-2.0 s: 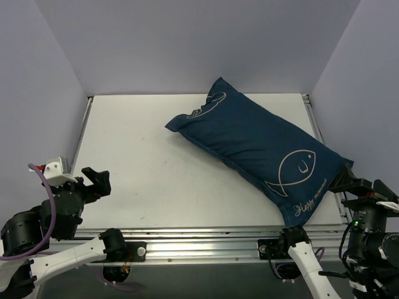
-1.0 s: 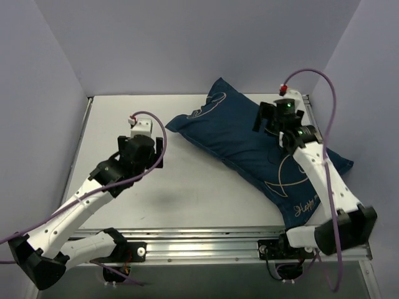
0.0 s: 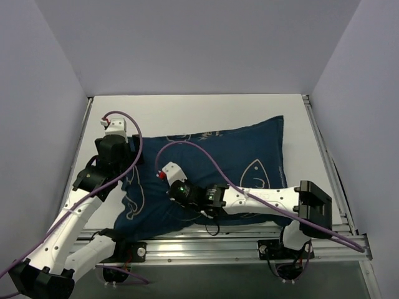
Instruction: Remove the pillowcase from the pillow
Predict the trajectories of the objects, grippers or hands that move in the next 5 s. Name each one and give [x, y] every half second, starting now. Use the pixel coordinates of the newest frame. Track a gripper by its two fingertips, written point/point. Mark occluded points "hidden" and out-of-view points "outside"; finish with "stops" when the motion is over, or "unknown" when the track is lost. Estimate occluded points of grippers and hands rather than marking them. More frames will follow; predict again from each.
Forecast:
navy fish-print pillowcase: [203, 179] [203, 175] [203, 164] [202, 156] [202, 153] [200, 146] [196, 132] [188, 175] [188, 180] [179, 177] [167, 173]
robot's left gripper: [117, 153]/[139, 150] [132, 156]/[153, 155] [151, 168]/[170, 166] [155, 179]/[175, 178] [158, 162]/[177, 157] [170, 168]/[187, 163] [191, 160]/[207, 155] [158, 187]/[173, 183] [150, 173]/[170, 169] [144, 165]/[161, 157] [140, 151]/[159, 147]
robot's right gripper: [179, 194]/[181, 193] [208, 187]/[226, 182] [220, 149]/[237, 150] [232, 133]/[253, 138] [216, 134]/[232, 137] [211, 134]/[212, 134] [193, 127]/[195, 126] [185, 165]/[199, 153] [222, 164]/[244, 161] [219, 171]/[238, 170] [206, 149]/[225, 146]

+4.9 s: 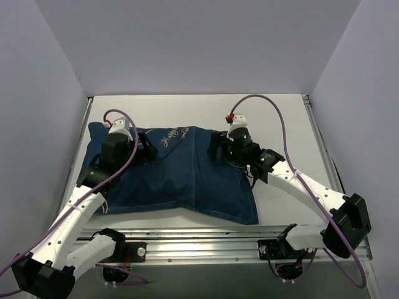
robot's left gripper: [138, 155]/[157, 149] [146, 160]/[165, 158] [146, 161]/[165, 159] [146, 161]/[165, 159] [146, 162]/[165, 160] [146, 161]/[166, 159] [147, 161]/[166, 159] [148, 161]/[167, 159] [154, 161]/[172, 159] [176, 157]/[196, 166] [207, 149]/[225, 162]
robot's right gripper: [207, 151]/[226, 149] [199, 156]/[211, 153] [196, 161]/[207, 158] [192, 162]/[202, 158] [204, 160]/[205, 159] [245, 158]/[246, 159] [200, 146]/[219, 144] [203, 154]/[223, 152] [229, 157]/[237, 158] [221, 158]/[225, 158] [218, 161]/[222, 161]

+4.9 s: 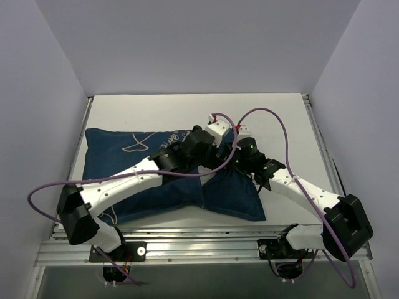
navy fish-print pillowcase: [168, 174] [168, 175] [168, 175] [168, 176] [169, 178] [166, 183] [164, 187] stops
white pillow: [168, 172] [169, 172] [169, 173] [168, 173] [167, 176] [164, 180] [163, 184] [165, 186] stops
robot's left gripper: [205, 147]/[224, 159] [201, 156]/[217, 167] [206, 154]/[219, 169] [211, 159]/[218, 165] [203, 159]/[203, 159] [187, 170]/[187, 170] [184, 149]/[201, 154] [203, 146]/[220, 153] [202, 160]/[217, 166] [211, 169]/[211, 169] [209, 170]/[209, 170]
robot's right gripper: [216, 161]/[221, 160] [219, 160]/[224, 160] [217, 160]/[223, 159] [221, 159]/[227, 159] [232, 159]/[233, 159] [225, 164]/[226, 164] [223, 173]/[224, 173] [223, 174]/[224, 174] [222, 173]/[224, 173] [218, 161]/[222, 161] [217, 157]/[219, 157]

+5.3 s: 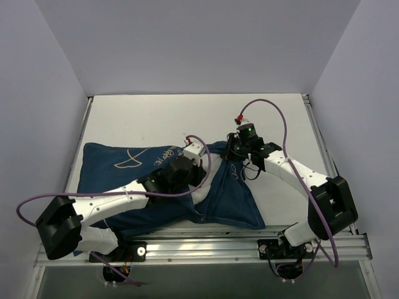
navy fish-print pillowcase: [163, 189] [162, 191] [162, 192] [165, 183] [170, 170] [167, 170] [161, 170] [161, 171] [168, 171] stops
white pillow: [162, 188] [159, 189] [159, 188] [163, 179] [168, 166] [166, 166] [160, 165] [159, 166] [166, 166] stops
robot's left gripper: [206, 174]/[206, 174] [195, 185]/[195, 185] [187, 186]/[187, 186] [207, 152]/[207, 152] [212, 145]/[212, 145] [209, 145]/[209, 145] [195, 139]/[195, 139] [187, 137]/[196, 138] [213, 135]/[225, 151] [223, 147]/[232, 163] [224, 154]/[224, 154]
robot's right gripper: [222, 155]/[224, 155] [222, 163]/[223, 163] [222, 168]/[222, 169] [236, 139]/[245, 141] [223, 153]/[236, 155] [220, 167]/[224, 168] [234, 163]/[235, 164] [234, 164]/[235, 164] [240, 162]/[241, 162] stops

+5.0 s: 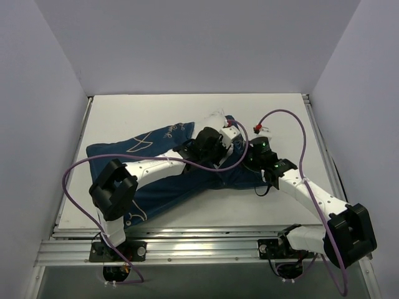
navy fish-print pillowcase: [168, 171] [155, 170] [137, 172] [142, 173] [142, 174] [139, 175] [131, 176] [132, 177] [131, 179] [127, 182] [129, 183]
white pillow: [166, 166] [151, 166] [132, 168] [137, 169] [139, 170] [136, 170] [125, 172] [127, 173] [127, 175] stops
robot's left gripper: [224, 154]/[224, 154] [206, 149]/[206, 149] [175, 145]/[175, 145] [184, 151]/[184, 151] [185, 153]/[185, 153] [185, 152]/[185, 152] [165, 150]/[165, 150] [172, 153]/[172, 153] [173, 157]/[173, 157] stops
robot's right gripper: [239, 160]/[240, 160] [242, 160]/[243, 160] [260, 170]/[261, 170] [204, 153]/[216, 154] [198, 162]/[201, 162] [208, 158]/[209, 159] [249, 170]/[250, 171] [216, 157]/[226, 158] [186, 161]/[199, 161] [187, 163]/[198, 165] [192, 162]/[201, 165]

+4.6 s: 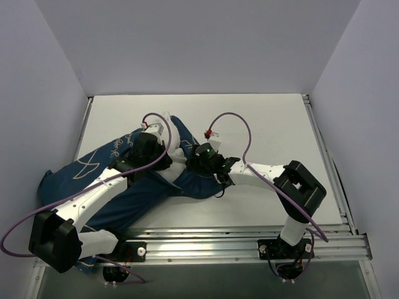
navy fish-print pillowcase: [127, 183] [130, 183] [137, 180] [144, 177] [149, 176] [159, 177] [168, 179] [171, 173] [182, 158] [189, 153] [189, 151]
white pillow: [125, 178] [128, 177] [135, 174] [142, 171] [147, 170] [159, 172] [168, 176] [170, 170] [179, 152] [186, 144] [186, 142]
robot's left gripper: [171, 160]/[171, 160] [172, 159]/[172, 159] [174, 158]/[174, 158] [179, 157]/[179, 157] [180, 144]/[180, 144] [195, 134]/[199, 133] [170, 133]/[188, 130] [157, 171]/[176, 165] [181, 131]/[199, 128] [156, 154]/[174, 152] [148, 181]/[165, 177]
robot's right gripper: [189, 163]/[200, 165] [193, 162]/[202, 164] [203, 160]/[210, 163] [216, 163]/[222, 166] [219, 164]/[225, 166] [226, 164]/[230, 165] [250, 148]/[270, 153] [224, 178]/[244, 176] [200, 206]/[214, 201] [196, 192]/[218, 187] [176, 209]/[200, 202]

